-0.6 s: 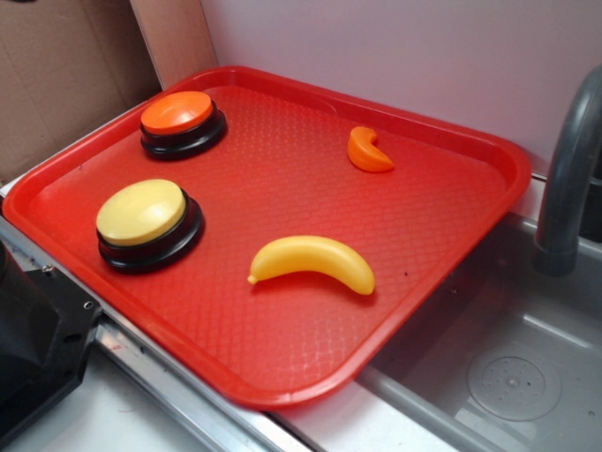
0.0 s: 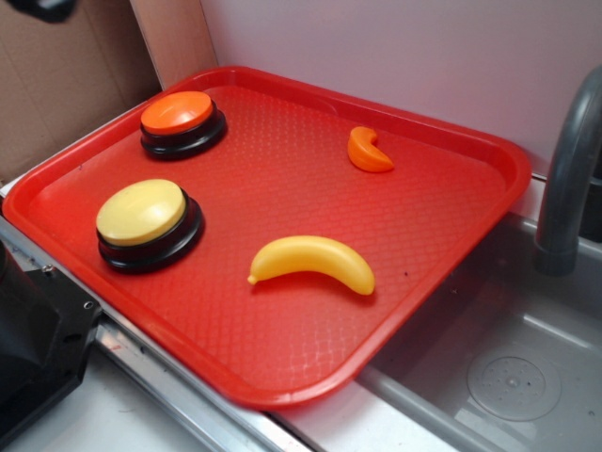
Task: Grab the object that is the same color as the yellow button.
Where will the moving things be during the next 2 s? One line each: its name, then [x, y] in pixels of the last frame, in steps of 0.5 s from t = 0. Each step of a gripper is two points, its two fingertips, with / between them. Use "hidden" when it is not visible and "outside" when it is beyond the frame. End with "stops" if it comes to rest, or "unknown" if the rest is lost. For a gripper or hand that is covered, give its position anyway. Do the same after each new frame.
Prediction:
robot's right gripper: [29, 8]/[70, 31] [245, 93]/[252, 150] [301, 192]/[300, 254] [326, 238]/[325, 302] [322, 261]/[317, 305]

